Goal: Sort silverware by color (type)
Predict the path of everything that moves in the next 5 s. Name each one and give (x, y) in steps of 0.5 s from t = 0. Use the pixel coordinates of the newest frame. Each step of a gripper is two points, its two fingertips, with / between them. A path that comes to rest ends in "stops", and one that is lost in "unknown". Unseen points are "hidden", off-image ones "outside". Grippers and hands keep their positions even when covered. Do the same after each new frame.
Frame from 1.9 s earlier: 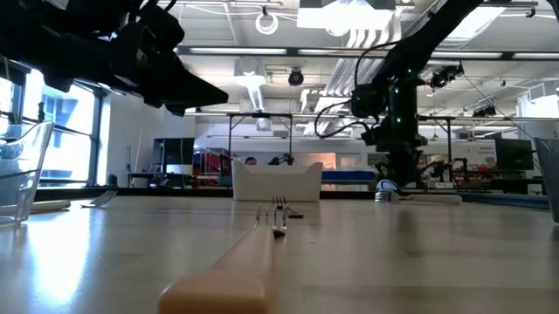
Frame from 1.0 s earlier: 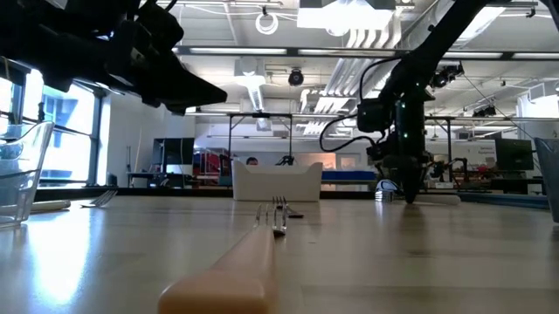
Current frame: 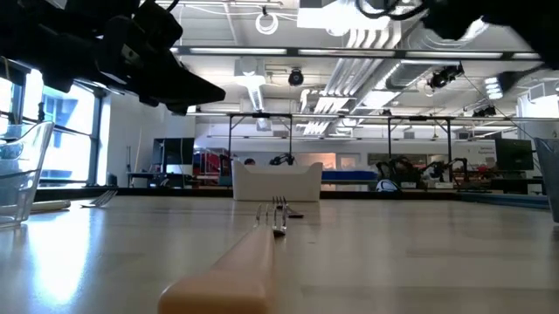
grey translucent plastic bin: (552, 179) (550, 179) (543, 181) stops
robot's left gripper: (225, 96)/(225, 96) (222, 92)/(222, 92) (217, 87)/(217, 87) (214, 84)/(214, 83) (207, 79)/(207, 79) (208, 115)/(208, 115) (216, 117)/(216, 117) (232, 120)/(232, 120) (233, 110)/(233, 110) (223, 105)/(223, 105) (224, 84)/(224, 84)
robot's right gripper: outside outside outside outside (527, 100)/(527, 100) (360, 128)/(360, 128) (310, 164)/(310, 164) (299, 153)/(306, 155) (296, 150)/(296, 150) (304, 115)/(305, 116) (283, 100)/(307, 110)

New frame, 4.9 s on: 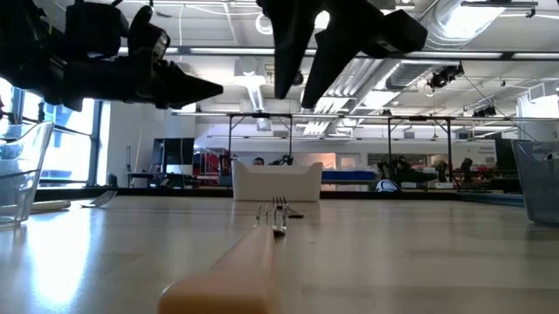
peach-handled fork: (239, 266) (239, 266) (238, 266) (257, 265) (348, 261) (396, 242) (343, 192) (290, 141) (281, 149) (273, 160) (276, 167)
robot's left gripper: (224, 90)/(224, 90) (207, 97)/(207, 97) (199, 96)/(199, 96) (199, 98)/(199, 98) (199, 98)/(199, 98) (199, 100)/(199, 100) (201, 101)/(201, 101) (202, 100)/(202, 100) (201, 103)/(201, 103) stops
robot's right gripper: (289, 100)/(308, 108) (263, 126)/(303, 140) (268, 223)/(315, 232) (281, 219)/(325, 225) (272, 240)/(315, 243) (291, 236)/(293, 236) (304, 130)/(306, 129) (276, 141)/(277, 141) (269, 147)/(269, 147) (267, 160)/(268, 160) (269, 168)/(270, 168)

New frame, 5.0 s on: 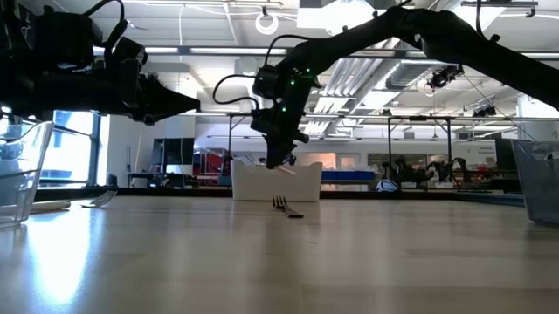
all-metal fork: (287, 208) (287, 208) (287, 208) (287, 208) (287, 208) (288, 209) (294, 209) (292, 209) (269, 209) (245, 208) (231, 203)
robot's left gripper: (201, 105)/(201, 105) (201, 105)/(201, 105) (201, 105)/(201, 105) (201, 107)/(201, 107) (223, 118)/(223, 118) (255, 160)/(256, 160) (285, 198)/(301, 191) (274, 209)/(294, 208) (254, 213)/(269, 216) (244, 218)/(249, 220) (244, 201)/(245, 201)
robot's right gripper: (269, 168)/(270, 168) (267, 166)/(272, 166) (274, 174)/(275, 174) (260, 141)/(260, 141) (293, 131)/(293, 131) (332, 127)/(332, 127) (356, 102)/(356, 102) (366, 114)/(366, 114) (369, 110)/(369, 110) (370, 112)/(370, 112) (372, 113)/(372, 113)

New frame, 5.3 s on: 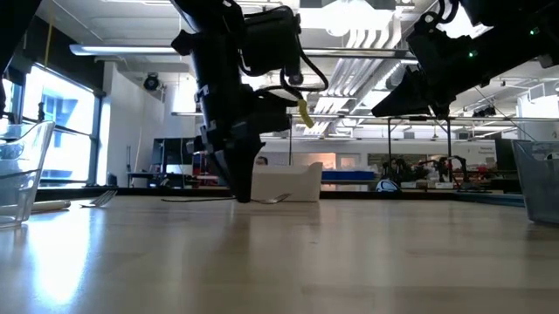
all-metal fork: (227, 199) (163, 132) (53, 59) (4, 95) (5, 147) (7, 168) (7, 176) stops
robot's left gripper: (244, 202)/(245, 202) (201, 140)/(201, 140) (3, 26)/(3, 25) outside outside outside outside (55, 72)/(60, 68) (69, 169)/(80, 167) (59, 209)/(72, 207) (62, 213)/(63, 213)
robot's right gripper: (372, 113)/(372, 113) (370, 110)/(370, 110) (368, 105)/(368, 105) (367, 104)/(367, 104) stops

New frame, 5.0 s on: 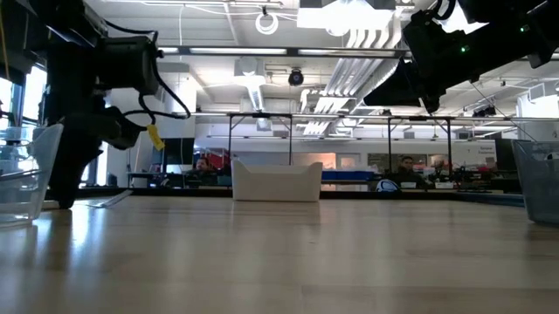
white-handled fork: (63, 203) (174, 165) (339, 192) (448, 218) (451, 218) (451, 218) (451, 218) (451, 218) (445, 217) (412, 161) (440, 124)
robot's left gripper: (62, 213)/(63, 213) (176, 160)/(177, 160) (317, 153)/(317, 152) (355, 183)/(355, 182) (328, 150)/(328, 150) (250, 129)/(250, 129) (212, 131)/(212, 131) (216, 131)/(216, 131) (216, 132)/(216, 132) (215, 139)/(215, 139) (214, 142)/(214, 142)
robot's right gripper: (364, 102)/(364, 102) (364, 102)/(364, 102) (363, 99)/(363, 99) (369, 113)/(369, 113) (358, 99)/(358, 99) (353, 115)/(354, 116) (442, 178)/(439, 178) (464, 222)/(459, 221) (460, 231)/(460, 231) (406, 182)/(406, 182) (474, 53)/(474, 54)

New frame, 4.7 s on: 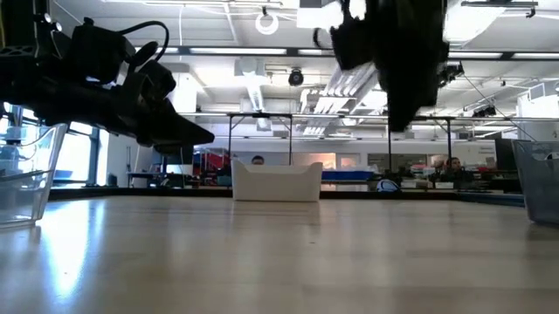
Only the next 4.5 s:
white-handled fork: (391, 125) (473, 124) (554, 124) hidden hidden hidden hidden hidden hidden hidden
robot's left gripper: (215, 139)/(215, 139) (214, 142)/(214, 142) (214, 141)/(214, 141) (215, 139)/(215, 139) (215, 138)/(215, 138) (215, 139)/(215, 139) (215, 140)/(215, 140) (215, 139)/(215, 139) (216, 127)/(216, 127) (214, 105)/(214, 105)
robot's right gripper: (400, 140)/(400, 140) outside outside outside outside outside outside outside (503, 117)/(503, 117) (354, 95)/(354, 95)

